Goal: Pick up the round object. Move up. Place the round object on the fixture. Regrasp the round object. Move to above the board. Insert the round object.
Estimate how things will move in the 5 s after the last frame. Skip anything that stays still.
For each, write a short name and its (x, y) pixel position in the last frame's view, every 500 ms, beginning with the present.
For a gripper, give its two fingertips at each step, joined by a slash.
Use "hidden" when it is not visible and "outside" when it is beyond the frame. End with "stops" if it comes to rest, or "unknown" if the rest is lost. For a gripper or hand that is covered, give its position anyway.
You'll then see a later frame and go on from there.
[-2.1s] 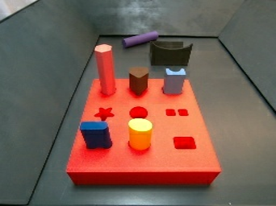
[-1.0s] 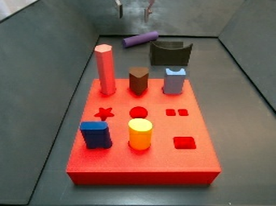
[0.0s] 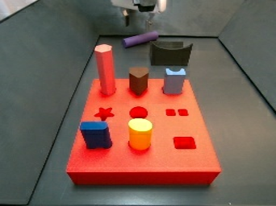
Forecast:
purple cylinder: (140, 39) (140, 39) (140, 39) (140, 39) (140, 40) (139, 40) (139, 36) (140, 25) (140, 18) hidden hidden
gripper: (148, 32)/(130, 28) (154, 39)/(138, 34) (151, 43)/(137, 36) (150, 47)/(136, 40) (147, 45)/(140, 42) (144, 45)/(138, 42) (145, 43)/(139, 40) (146, 32)/(139, 29) (147, 19)/(140, 17) (147, 5)/(140, 4) outside

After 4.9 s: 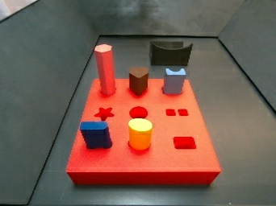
purple cylinder: hidden hidden hidden hidden (174, 0) (174, 4) (174, 20) (173, 39) (173, 43) stops
gripper: outside outside outside (183, 4)/(169, 6) (183, 5)/(169, 6) (182, 8)/(168, 9) (178, 31)/(166, 31) (178, 49)/(166, 48) (185, 50)/(160, 49) (189, 32)/(162, 32) (194, 15)/(165, 14)

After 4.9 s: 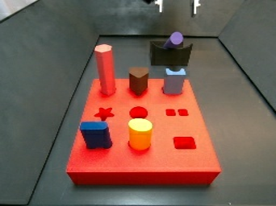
purple cylinder: (173, 43) (173, 43) (173, 43) (173, 43) (173, 43) (173, 43) (173, 43) (173, 43) (173, 43) (173, 41) (173, 33)
gripper: (193, 17)/(164, 16) outside outside outside outside outside outside outside (191, 21)/(162, 20) (188, 40)/(161, 40) (182, 36)/(169, 36)

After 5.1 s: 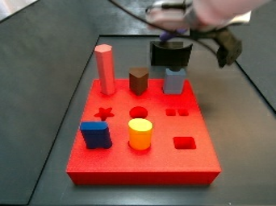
purple cylinder: (173, 32) (179, 7) hidden hidden hidden (142, 1) (138, 6) (137, 10) (138, 18) (142, 33) (138, 53)
gripper: (183, 32)/(170, 32) (189, 7)/(175, 7) outside outside outside outside outside outside outside outside (155, 37)/(129, 36)

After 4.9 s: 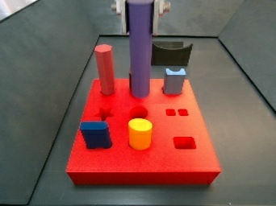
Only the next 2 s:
purple cylinder: (140, 49) (129, 70) (134, 77) (140, 85) (144, 91)
gripper: (156, 33)/(130, 32) (142, 58)/(117, 58) (146, 62)/(122, 62) (156, 68)/(133, 67) (157, 91)/(136, 88)

